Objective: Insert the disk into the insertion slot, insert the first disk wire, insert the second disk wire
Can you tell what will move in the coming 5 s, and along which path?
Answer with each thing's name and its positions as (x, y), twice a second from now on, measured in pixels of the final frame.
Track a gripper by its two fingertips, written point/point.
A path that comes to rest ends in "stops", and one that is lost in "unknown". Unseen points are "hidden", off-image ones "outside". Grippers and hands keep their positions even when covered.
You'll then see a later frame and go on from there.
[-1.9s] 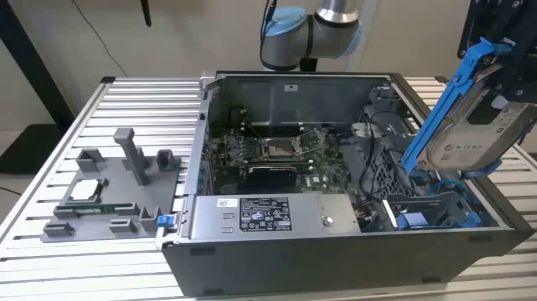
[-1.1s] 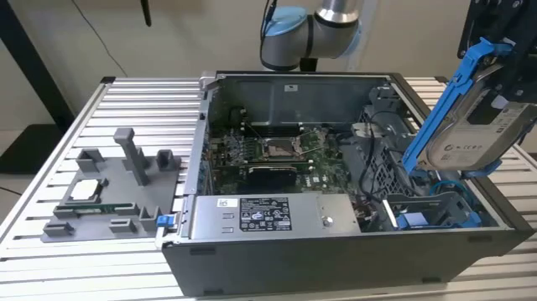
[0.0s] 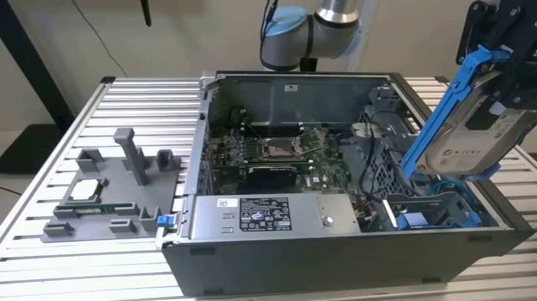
hard disk in blue caddy: (477, 123) (474, 128) (472, 132) (470, 134) (468, 137) (466, 140) (465, 143) (462, 148) (459, 154) (457, 159) (454, 164)
gripper: (468, 120)/(468, 120) (465, 125)/(465, 125) (464, 128)/(464, 128) (463, 129)/(463, 129) (461, 132)/(461, 132) (458, 137)/(458, 137) (457, 140)/(457, 140) (456, 145)/(456, 145) (454, 151)/(454, 151) (453, 156)/(453, 156) (451, 160)/(451, 160)

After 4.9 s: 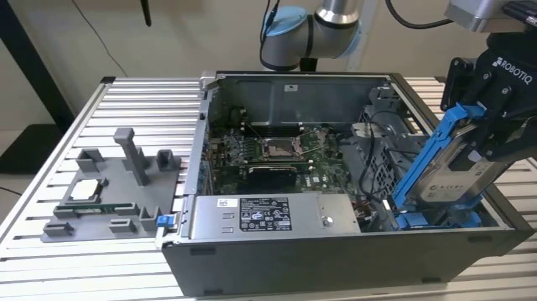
hard disk in blue caddy: (455, 163) (453, 166) (452, 168) (450, 169) (448, 171) (447, 173) (445, 175) (443, 178) (441, 182) (430, 199) (419, 216)
gripper: (452, 160)/(452, 160) (451, 162)/(451, 162) (449, 165)/(449, 165) (446, 167)/(446, 167) (444, 167)/(444, 167) (443, 168)/(443, 168) (439, 172)/(439, 172) (437, 175)/(437, 175) (426, 145)/(461, 197) (428, 141)/(464, 193) (428, 135)/(463, 188)

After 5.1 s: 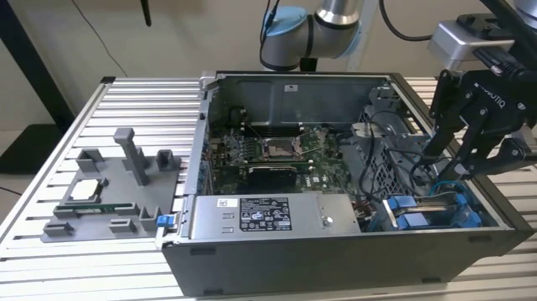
gripper: (428, 134)/(462, 187) (426, 132)/(458, 184) (426, 132)/(457, 183) (424, 131)/(455, 181) (421, 129)/(450, 179) (420, 130)/(447, 179) (428, 158)/(428, 158) stops

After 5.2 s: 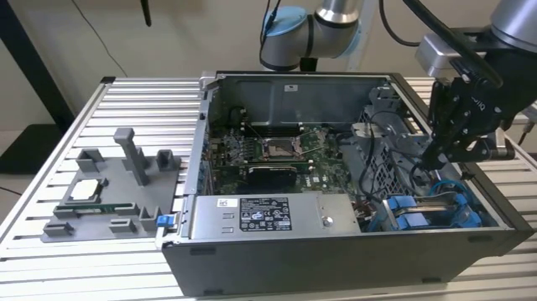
black disk cable with connector: (419, 166) (420, 167) (421, 168) (422, 168) (422, 169) (423, 170) (423, 171) (423, 171) stops
gripper: (431, 162)/(431, 162) (435, 166)/(435, 166) (440, 168)/(440, 168) (444, 170)/(444, 170) (443, 173)/(443, 173) (443, 174)/(443, 174) (442, 175)/(442, 175) (441, 179)/(441, 179) (441, 182)/(441, 182) (444, 186)/(444, 186) (445, 189)/(445, 189)

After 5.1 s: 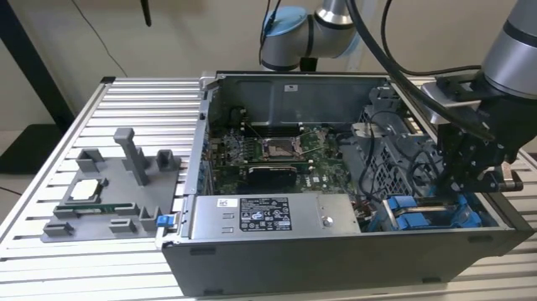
gripper: (445, 189)/(445, 189) (444, 191)/(444, 191) (444, 192)/(444, 192) (444, 192)/(444, 192) (445, 192)/(445, 192) (445, 193)/(445, 193) (445, 194)/(445, 194) (444, 196)/(444, 196) (433, 169)/(463, 218) (435, 166)/(465, 215) (438, 162)/(469, 211)

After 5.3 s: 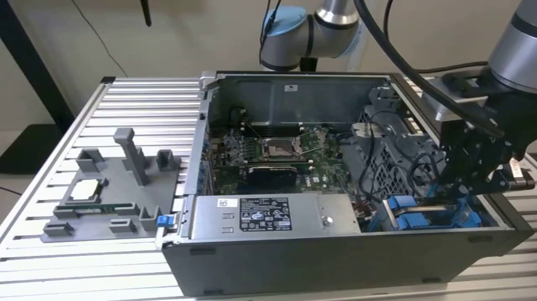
gripper: (439, 160)/(471, 209) (440, 159)/(472, 208) (440, 159)/(471, 209) (439, 160)/(471, 209) (442, 159)/(475, 207) (445, 156)/(478, 205) (447, 154)/(479, 202) (447, 150)/(478, 198) (449, 144)/(478, 193) (454, 139)/(481, 189) (457, 140)/(484, 191)

